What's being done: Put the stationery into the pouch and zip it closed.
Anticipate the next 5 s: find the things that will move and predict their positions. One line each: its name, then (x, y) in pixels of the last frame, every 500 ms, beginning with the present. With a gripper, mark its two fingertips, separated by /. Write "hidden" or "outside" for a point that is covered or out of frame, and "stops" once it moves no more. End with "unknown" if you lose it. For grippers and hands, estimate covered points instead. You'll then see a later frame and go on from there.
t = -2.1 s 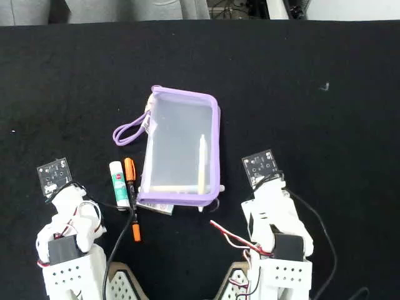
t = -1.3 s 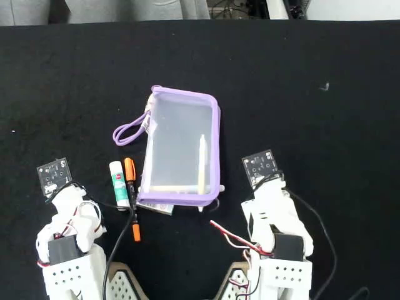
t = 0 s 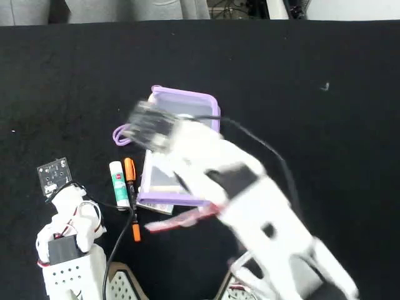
clear pouch with purple trim: (181, 147) (181, 147) (181, 147) (181, 147) (181, 147) (181, 147) (180, 146) (196, 157) (207, 163) (211, 167) (214, 170)
left gripper: (76, 203)/(81, 203) (76, 203)/(81, 203) (76, 203)/(81, 203) (76, 203)/(81, 203) (76, 203)/(81, 203) (76, 203)/(81, 203) (76, 203)/(81, 203) (76, 203)/(81, 203) (76, 203)/(81, 203) (85, 200)/(90, 201) (95, 196)/(102, 198)
right gripper: (149, 130)/(158, 122) (130, 154)/(138, 135) (138, 130)/(146, 112) (135, 136)/(142, 118) (130, 144)/(137, 125) (133, 134)/(136, 127) (131, 117)/(134, 111) (137, 66)/(143, 61) (143, 44)/(151, 38) (147, 36)/(157, 30) (151, 30)/(162, 23)

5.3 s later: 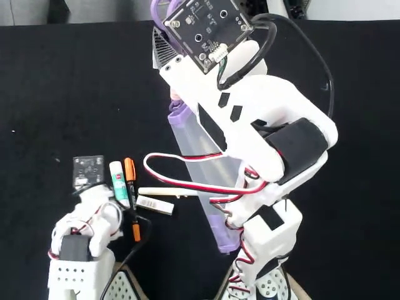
clear pouch with purple trim: (216, 172) (216, 172) (217, 172) (219, 166) (222, 167) (225, 165) (227, 160) (231, 159) (233, 141) (226, 139) (219, 144)
yellow pen: (220, 174) (220, 174) (220, 174) (220, 174) (220, 174) (221, 173) (222, 172) (222, 171) (216, 162) (211, 149) (210, 148)
left gripper: (102, 194)/(109, 196) (145, 146)/(176, 156) (148, 132)/(187, 140) (157, 130)/(195, 139) (162, 123)/(203, 133) (168, 124)/(209, 134) (174, 136)/(213, 148) (173, 127)/(212, 137) (187, 118)/(225, 124) (201, 119)/(237, 131) (198, 127)/(229, 142)
right gripper: (154, 26)/(165, 19) (155, 26)/(166, 18) (159, 24)/(170, 17) (161, 23)/(172, 16) (170, 20)/(182, 14) (178, 18)/(192, 11) (184, 16)/(200, 10) (186, 16)/(202, 9) (189, 14)/(206, 9) (208, 42)/(222, 35) (196, 52)/(211, 44)

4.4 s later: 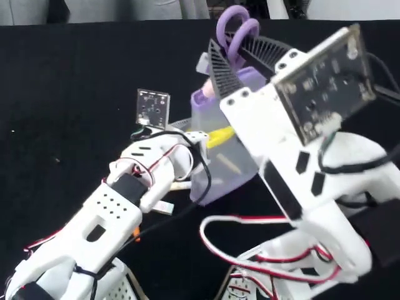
clear pouch with purple trim: (227, 137) (222, 144) (209, 147) (197, 149) (190, 151) stops
yellow pen: (211, 149) (211, 149) (208, 145) (206, 142) stops
left gripper: (201, 117)/(238, 127) (199, 127)/(233, 144) (197, 129)/(215, 137) (191, 133)/(198, 136) (183, 139)/(189, 141) stops
right gripper: (211, 39)/(225, 32) (194, 53)/(208, 45) (206, 46)/(223, 40) (212, 43)/(229, 37) (210, 44)/(224, 37) stops

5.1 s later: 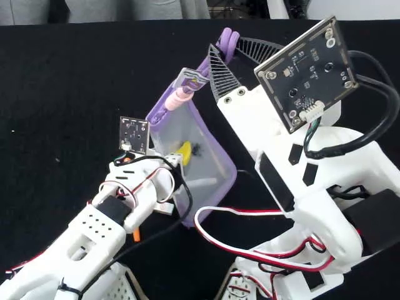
clear pouch with purple trim: (191, 151) (194, 153) (176, 128) (180, 136) (187, 155) (190, 159) (187, 153) (197, 154) (211, 157) (224, 160) (227, 160)
left gripper: (184, 139)/(189, 141) (188, 141)/(193, 144) (173, 129)/(178, 130) (175, 132)/(182, 133) (178, 133)/(186, 135) (179, 133)/(188, 135) (172, 128)/(181, 130) (145, 127)/(162, 127) (114, 126)/(140, 124) (83, 126)/(119, 121) (86, 135)/(121, 132)
right gripper: (211, 44)/(225, 37) (225, 54)/(241, 48) (248, 67)/(266, 59) (274, 36)/(291, 30) outside outside outside outside outside (333, 0)/(348, 0) (333, 0)/(347, 0)

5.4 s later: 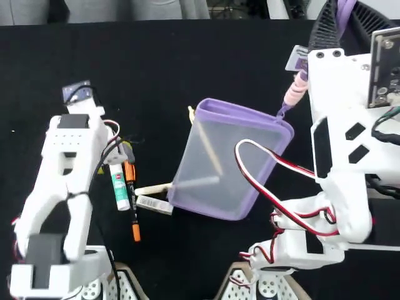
clear pouch with purple trim: (228, 159) (228, 159) (228, 159) (228, 161) (228, 168) (223, 164) (219, 161) (223, 180) (219, 206) (208, 212) (208, 214)
green and white glue stick: (119, 186) (119, 186) (115, 186) (113, 174) (119, 109) (116, 106) (140, 127) (190, 124) (192, 120) (165, 132) (158, 169)
left gripper: (95, 145)/(128, 143) (93, 189)/(121, 170) (98, 184)/(117, 172) (102, 167)/(117, 161) (108, 102)/(129, 97) (97, 94)/(124, 96) (114, 109)/(146, 117) (170, 107)/(202, 112) (174, 104)/(203, 107) (140, 121)/(171, 119) (138, 157)/(167, 157)
right gripper: (333, 0)/(347, 0) (333, 0)/(347, 0) (333, 0)/(347, 0) (323, 3)/(338, 3) (277, 18)/(294, 16) (240, 37)/(255, 33) (226, 56)/(240, 52) (239, 70)/(252, 66) (242, 75)/(253, 71) (235, 73)/(246, 68) (235, 73)/(246, 68)

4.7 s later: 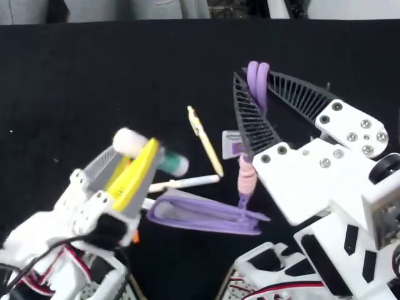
clear pouch with purple trim: (208, 212) (209, 216) (220, 208) (220, 202) (219, 196) (219, 191) (218, 196) (217, 200) stops
green and white glue stick: (151, 152) (162, 180) (124, 194) (146, 196) (168, 198) (191, 200) (181, 205) (177, 208) stops
left gripper: (124, 142)/(155, 139) (147, 166)/(175, 169) (101, 173)/(127, 183) (132, 172)/(159, 188) (162, 171)/(191, 192) (193, 169)/(223, 197) (110, 144)/(158, 150) (84, 157)/(131, 148) (90, 177)/(132, 165) (91, 184)/(133, 175) (93, 191)/(133, 184)
right gripper: (234, 73)/(246, 68) (235, 73)/(246, 68) (206, 52)/(219, 48) (214, 46)/(227, 42) (223, 39)/(235, 35) (231, 32)/(242, 29) stops

